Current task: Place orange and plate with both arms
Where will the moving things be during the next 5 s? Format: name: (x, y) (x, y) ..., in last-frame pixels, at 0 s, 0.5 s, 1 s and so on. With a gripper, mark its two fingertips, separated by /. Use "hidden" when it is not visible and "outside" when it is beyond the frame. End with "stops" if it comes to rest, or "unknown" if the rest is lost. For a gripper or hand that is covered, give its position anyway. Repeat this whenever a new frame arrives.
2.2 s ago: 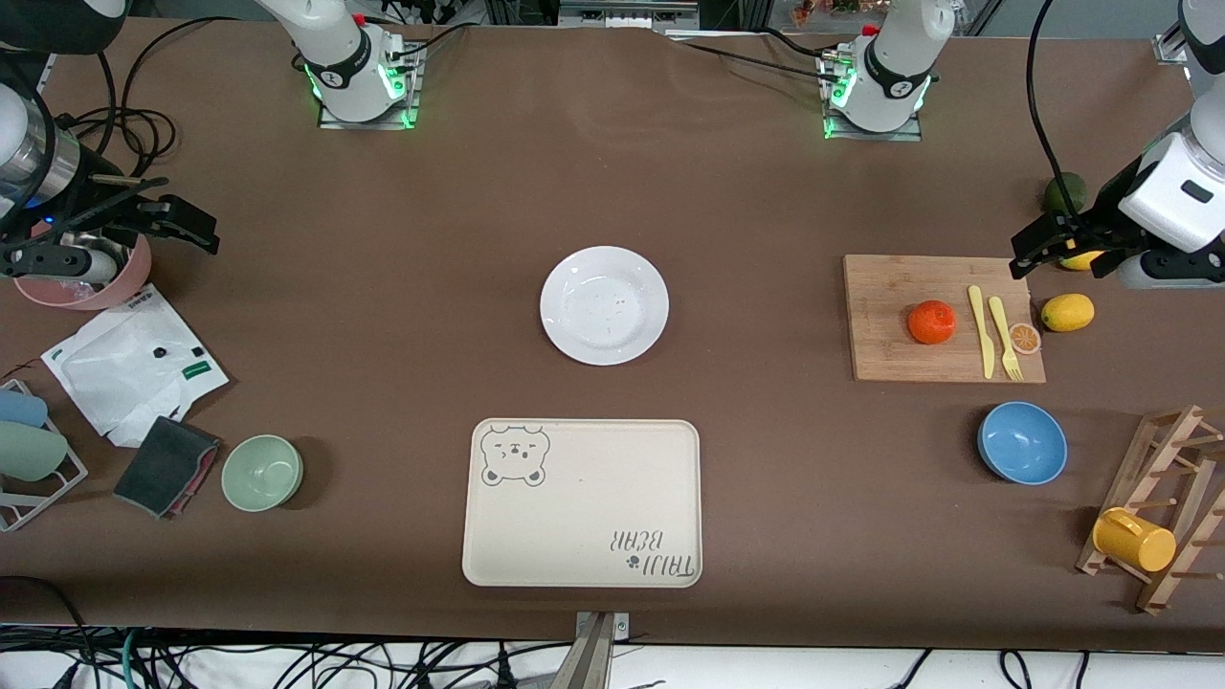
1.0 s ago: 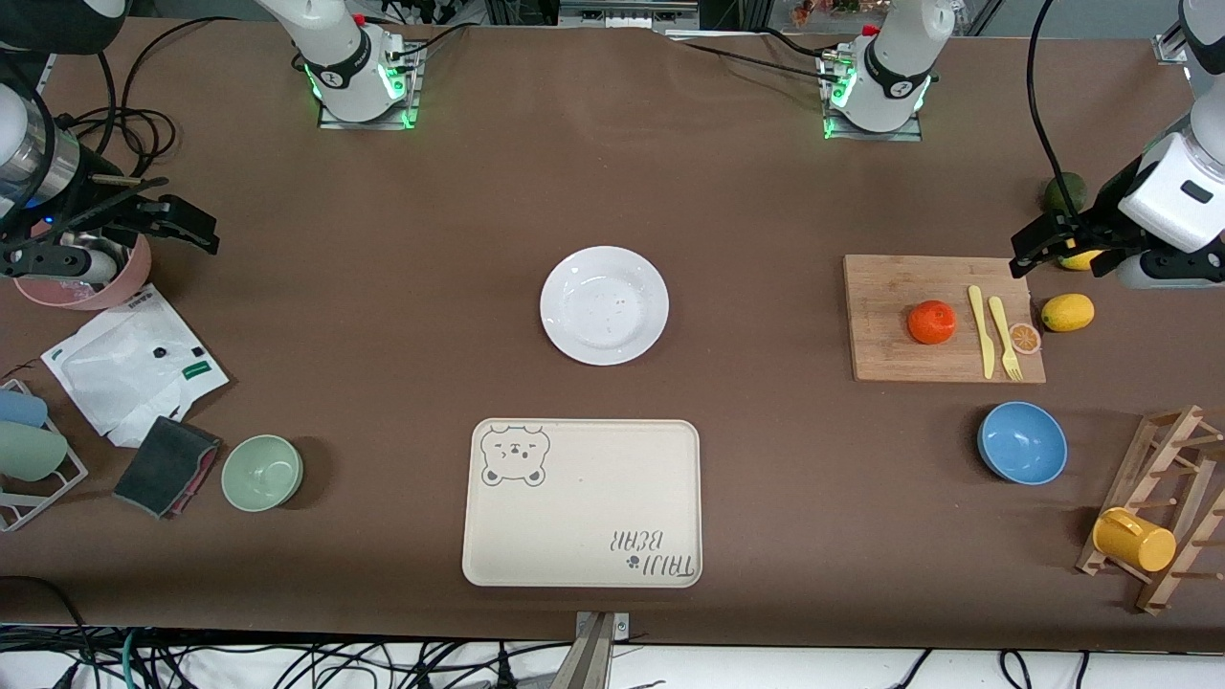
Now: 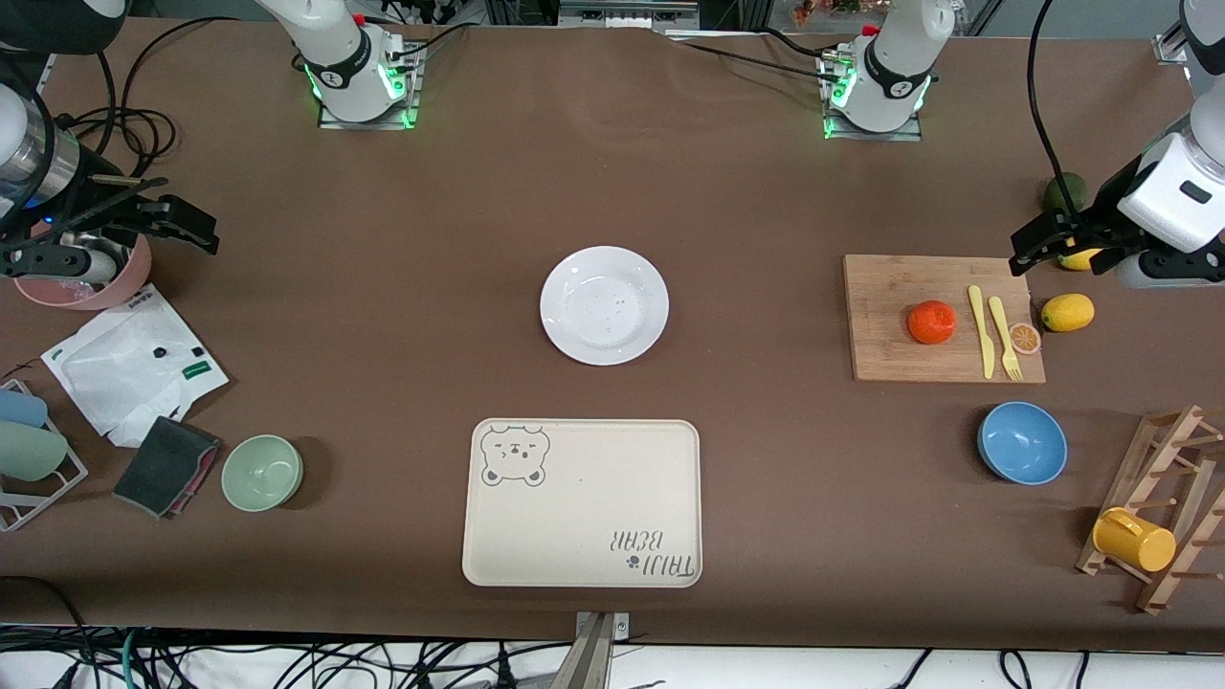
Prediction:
orange: (932, 322) (932, 322) (932, 322) (932, 322) (932, 322) (932, 322) (928, 325) (913, 335) (795, 317) (704, 302) hidden
robot's left gripper: (1015, 268)/(1089, 267) (1014, 265)/(1088, 264) (992, 296)/(1056, 292) (942, 331)/(999, 329) (913, 327)/(965, 326) (910, 316)/(961, 318) (908, 318)/(949, 320) (900, 329)/(944, 333) (811, 322)/(857, 325) (654, 284)/(699, 274) (577, 288)/(616, 277)

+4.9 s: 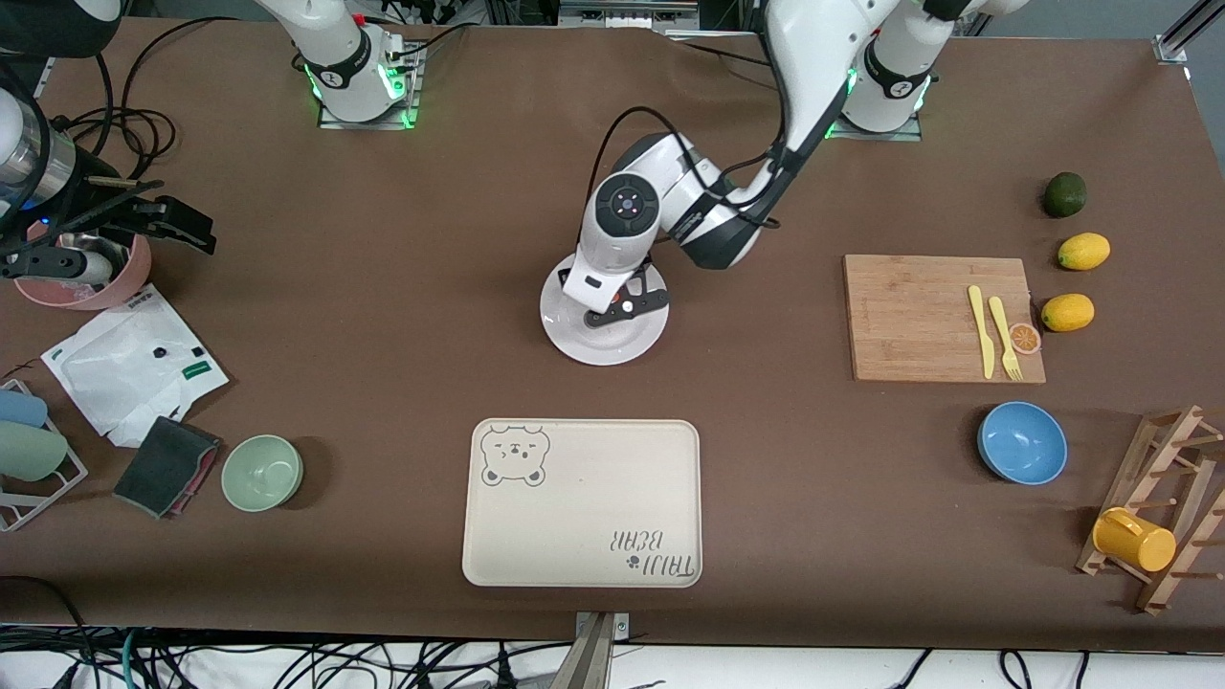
robot's left gripper: (579, 286)/(619, 274) (576, 300)/(613, 288) (581, 311)/(628, 293) (674, 300)/(731, 281) (836, 284)/(906, 278) (942, 231)/(1018, 235) (990, 259)/(1064, 263) (1000, 243)/(1075, 247) (993, 230)/(1068, 234) stops
robot's right gripper: (135, 240)/(208, 247) (135, 240)/(209, 247) (173, 263)/(242, 261) (279, 300)/(336, 293) (381, 338)/(427, 334) (457, 343)/(499, 337) (487, 322)/(524, 311) (501, 317)/(537, 307) (516, 316)/(550, 307) (526, 317)/(553, 309) (532, 316)/(555, 310)

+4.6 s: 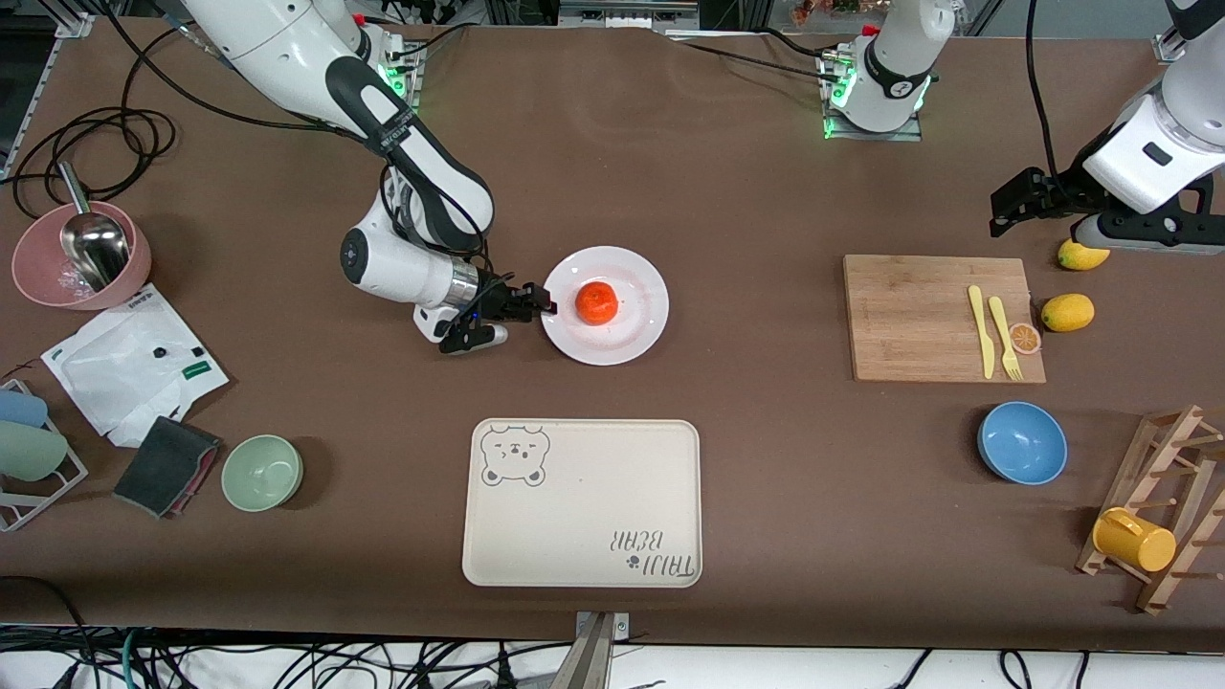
orange: (597, 302) (597, 302) (598, 302) (600, 303) (602, 305) (604, 307) (613, 315) (620, 321) (601, 348) (579, 376) (562, 407)
white plate: (605, 304) (605, 304) (606, 304) (608, 305) (609, 307) (612, 309) (619, 318) (625, 325) (606, 352) (585, 380) (568, 412)
robot's right gripper: (529, 316)/(553, 310) (533, 316)/(555, 310) (542, 317)/(559, 312) (551, 319)/(556, 317) (554, 321)/(558, 319) (555, 321)/(558, 319) (563, 325)/(565, 324) (568, 327)/(570, 327) (569, 332)/(571, 331) (525, 372)/(526, 371) (505, 409)/(506, 409)

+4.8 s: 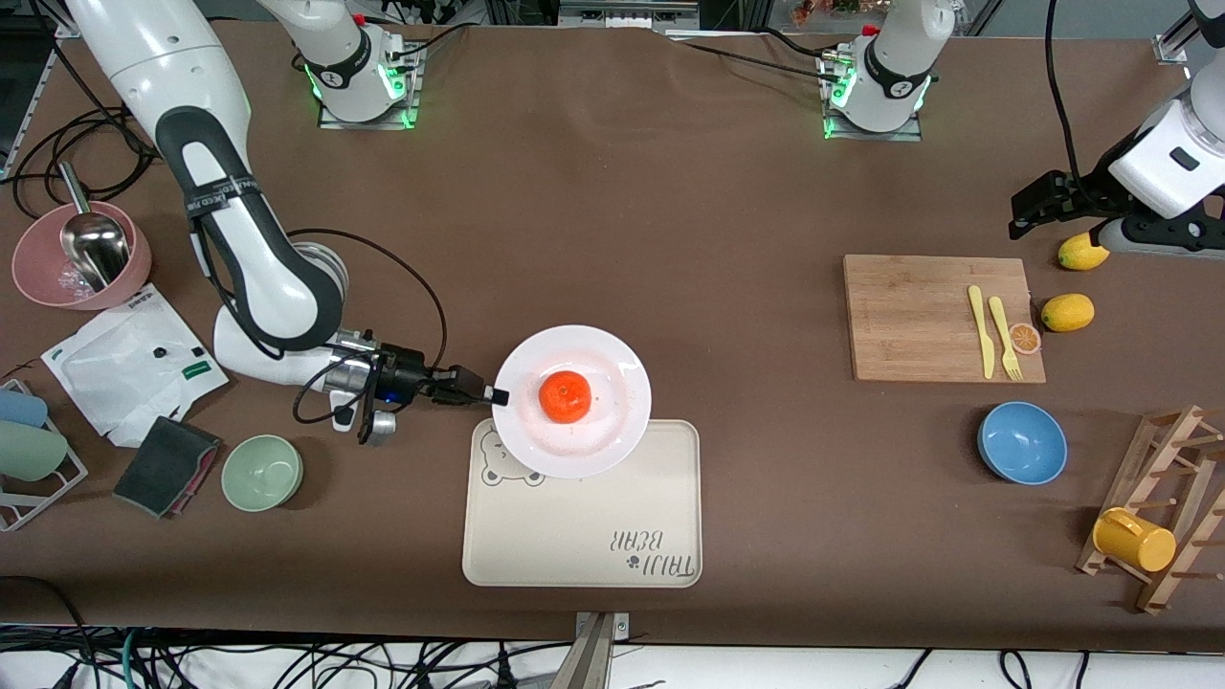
orange: (565, 396) (557, 432) (552, 465) (557, 477) (559, 488) stops
white plate: (570, 400) (563, 437) (558, 471) (562, 483) (565, 494) stops
robot's right gripper: (506, 399)/(506, 398) (503, 427)/(504, 427) (495, 462)/(495, 462) (502, 471)/(503, 471) (506, 480)/(506, 480) (509, 482)/(510, 481) (508, 482)/(516, 480) (490, 487)/(512, 478) (492, 485)/(516, 473) (475, 450)/(503, 436) (422, 400)/(452, 381)

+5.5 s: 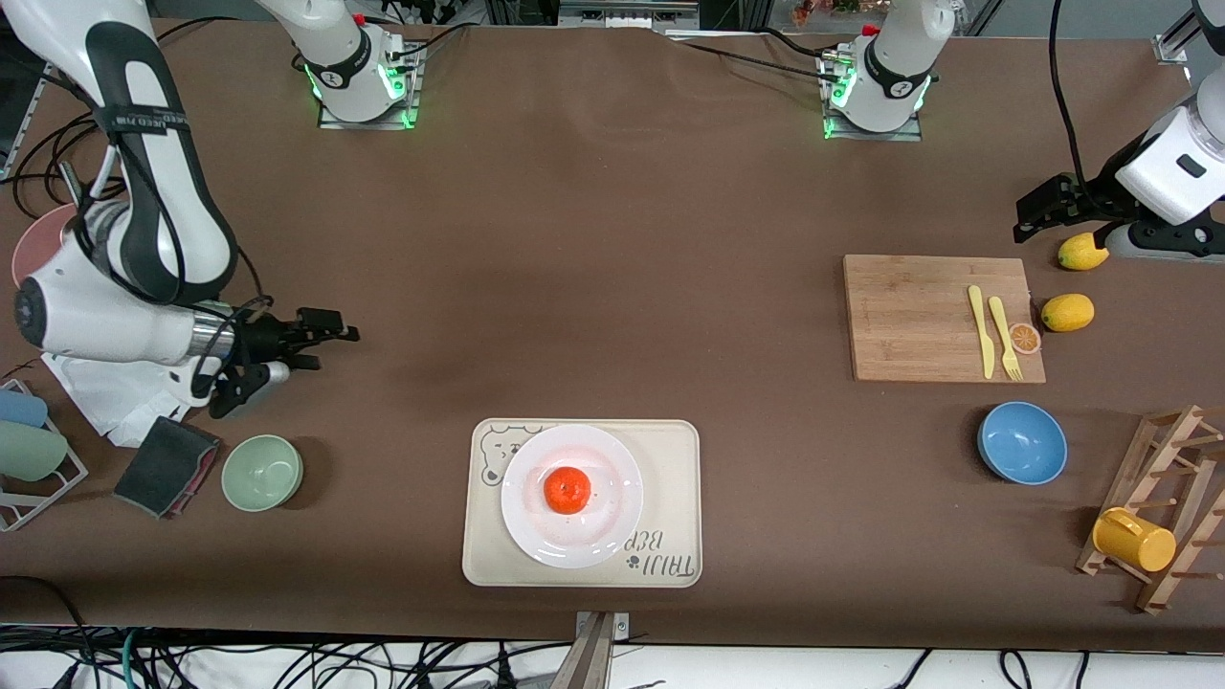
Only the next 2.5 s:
robot's right gripper: (320, 362)/(356, 336) (235, 317)/(288, 294) (216, 257)/(281, 246) (148, 239)/(222, 242) (89, 228)/(165, 237) (102, 228)/(175, 235)

